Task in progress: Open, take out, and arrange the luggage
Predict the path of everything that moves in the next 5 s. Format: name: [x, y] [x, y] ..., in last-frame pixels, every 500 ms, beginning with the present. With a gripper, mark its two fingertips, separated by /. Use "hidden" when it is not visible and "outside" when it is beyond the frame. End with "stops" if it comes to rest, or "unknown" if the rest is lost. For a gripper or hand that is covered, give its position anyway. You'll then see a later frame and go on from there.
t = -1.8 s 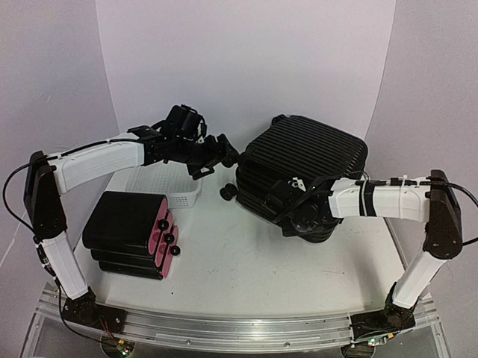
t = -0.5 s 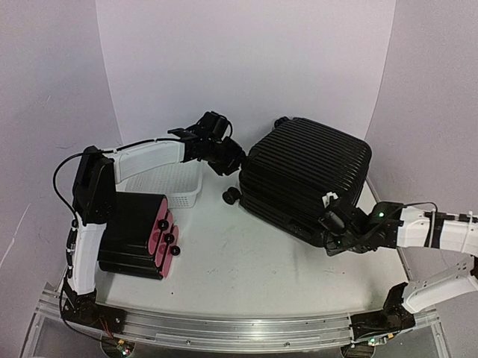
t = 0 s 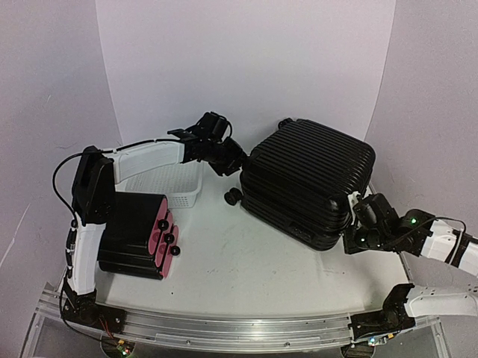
black ribbed suitcase: [307, 183] [305, 182] [301, 178] [294, 176] [287, 177] [287, 177] [286, 177] stops
robot's left gripper: [237, 168]/[244, 158] [235, 166]/[243, 157] [231, 163]/[240, 155] [211, 156]/[231, 151] [279, 169]/[296, 195] [310, 182]/[316, 215] [312, 198]/[312, 223] [306, 197]/[307, 224] [301, 198]/[307, 225] [299, 182]/[310, 208] [298, 188]/[309, 212]
robot's right gripper: [346, 237]/[346, 237] [353, 228]/[353, 228] [352, 211]/[352, 211] [341, 208]/[341, 208] [325, 213]/[325, 213] [330, 214]/[330, 214] [338, 206]/[338, 206] [355, 187]/[359, 188] [327, 205]/[336, 202] [320, 209]/[326, 204] [313, 212]/[316, 209]

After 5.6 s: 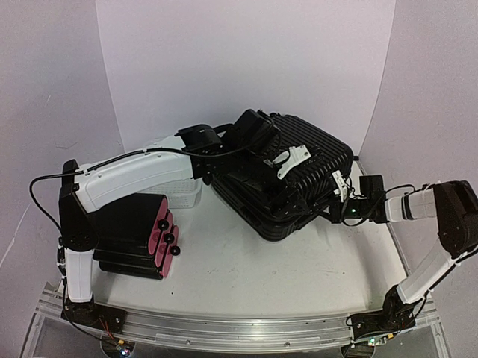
black ribbed suitcase: [282, 175] [283, 177] [284, 177] [287, 177] [288, 177] [289, 175] [285, 177] [272, 184] [259, 190] stops
white plastic basket: [166, 173] [166, 173] [166, 173] [166, 173] [166, 173] [166, 173] [164, 173] [158, 172] [153, 171] stops
robot's left gripper: [294, 185]/[306, 211] [298, 181]/[305, 207] [296, 187]/[299, 210] [296, 188]/[300, 211] [294, 189]/[298, 211] [282, 201]/[285, 224] [257, 160]/[274, 179] [280, 161]/[295, 184] [318, 185]/[322, 219] [315, 190]/[316, 221] [311, 190]/[312, 219]
robot's right gripper: [313, 209]/[313, 209] [324, 210]/[324, 210] [329, 208]/[329, 208] [345, 197]/[345, 197] [355, 176]/[355, 176] [351, 163]/[351, 163] [351, 171]/[351, 171] [330, 207]/[330, 207] [329, 223]/[329, 222] [332, 225]/[332, 225] [336, 218]/[337, 218]

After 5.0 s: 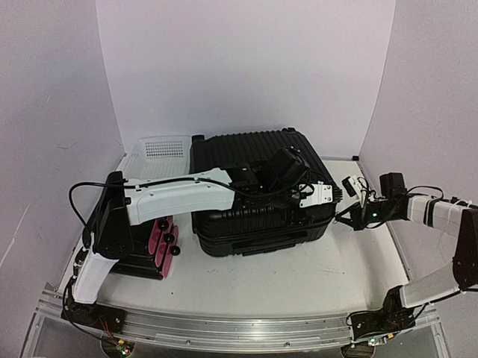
black ribbed suitcase: [261, 192] [262, 191] [266, 183] [268, 181] [270, 189] [258, 200] [259, 201] [261, 200] [262, 199] [262, 197] [264, 190]
robot's left gripper: [310, 190]/[311, 219] [308, 191]/[310, 219] [286, 189]/[296, 217] [196, 148]/[222, 145] [208, 157]/[231, 157] [235, 140]/[256, 159] [312, 187]/[329, 226] [314, 205]/[323, 238] [310, 211]/[320, 241] [309, 211]/[319, 241] [297, 201]/[308, 229]
robot's right gripper: [337, 217]/[338, 217] [329, 192]/[329, 192] [316, 164]/[316, 163] [322, 170]/[322, 170] [331, 200]/[331, 200] [325, 232]/[325, 232] [327, 232]/[327, 232] [330, 231]/[331, 231] [334, 223]/[334, 223] [340, 196]/[340, 196] [334, 173]/[334, 173]

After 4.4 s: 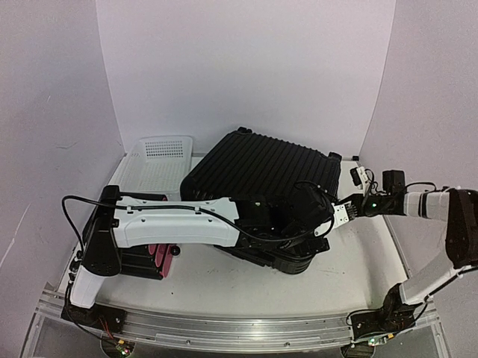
black ribbed suitcase: [262, 199] [263, 192] [267, 181] [262, 184] [255, 187] [259, 186] [258, 185] stops
robot's left gripper: [310, 211]/[319, 241] [302, 205]/[312, 233] [286, 205]/[296, 237] [302, 173]/[321, 206] [301, 190]/[311, 218] [290, 194]/[302, 215] [277, 193]/[288, 212] stops
robot's right gripper: [339, 204]/[339, 204] [335, 178]/[335, 178] [337, 167]/[337, 167] [329, 191]/[329, 191] [322, 208]/[322, 208] [339, 197]/[339, 197] [357, 167]/[357, 167] [334, 201]/[342, 192] [327, 200]/[331, 193] [321, 203]/[323, 199] [321, 200]/[322, 199]

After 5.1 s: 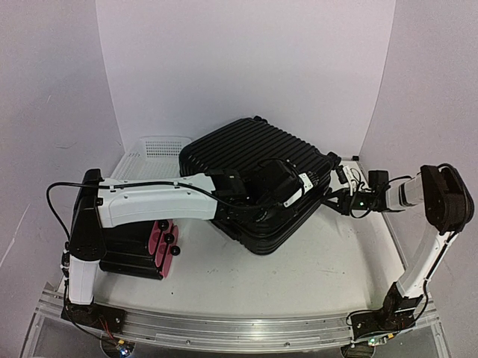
black ribbed suitcase: [255, 183] [256, 182] [257, 181] [258, 180] [258, 179] [264, 175] [267, 175] [267, 175] [267, 175] [267, 175] [288, 177]
robot's left gripper: [275, 193]/[286, 211] [275, 194]/[285, 210] [273, 195]/[284, 211] [272, 195]/[282, 211] [271, 194]/[282, 210] [256, 209]/[264, 225] [251, 210]/[261, 230] [214, 150]/[239, 164] [183, 138]/[202, 129] [203, 146]/[217, 138] [225, 164]/[241, 159]
robot's right gripper: [321, 200]/[321, 199] [324, 198]/[325, 197] [332, 190]/[333, 190] [331, 181]/[331, 180] [330, 177]/[331, 176] [337, 166]/[338, 165] [341, 180]/[357, 172] [344, 183]/[360, 196] [341, 170]/[351, 192] [320, 165]/[332, 186] [348, 173]/[364, 194]

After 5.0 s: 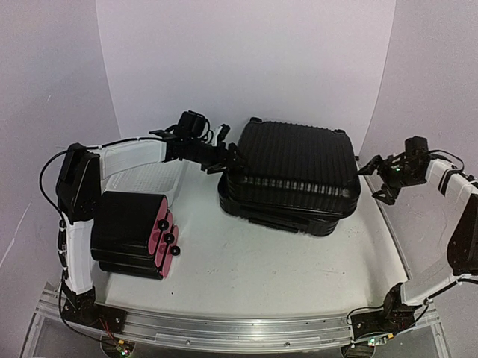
black ribbed suitcase: [291, 177] [307, 177] [307, 177] [308, 177] [312, 176] [312, 176] [312, 176] [312, 175] [311, 171] [311, 163] [311, 156]
robot's left gripper: [233, 169]/[249, 164] [233, 168]/[248, 163] [244, 183]/[258, 176] [256, 183]/[269, 174] [264, 178]/[278, 171] [255, 172]/[268, 167] [229, 187]/[246, 186] [230, 191]/[248, 192] [229, 191]/[248, 192] [237, 170]/[259, 180] [245, 122]/[270, 137]
robot's right gripper: [358, 173]/[373, 195] [375, 176]/[386, 201] [375, 175]/[382, 201] [374, 171]/[377, 197] [383, 151]/[387, 177] [384, 179]/[385, 207] [385, 200]/[388, 215] [375, 203]/[377, 218] [378, 175]/[379, 196] [376, 133]/[375, 154] [368, 118]/[368, 138]

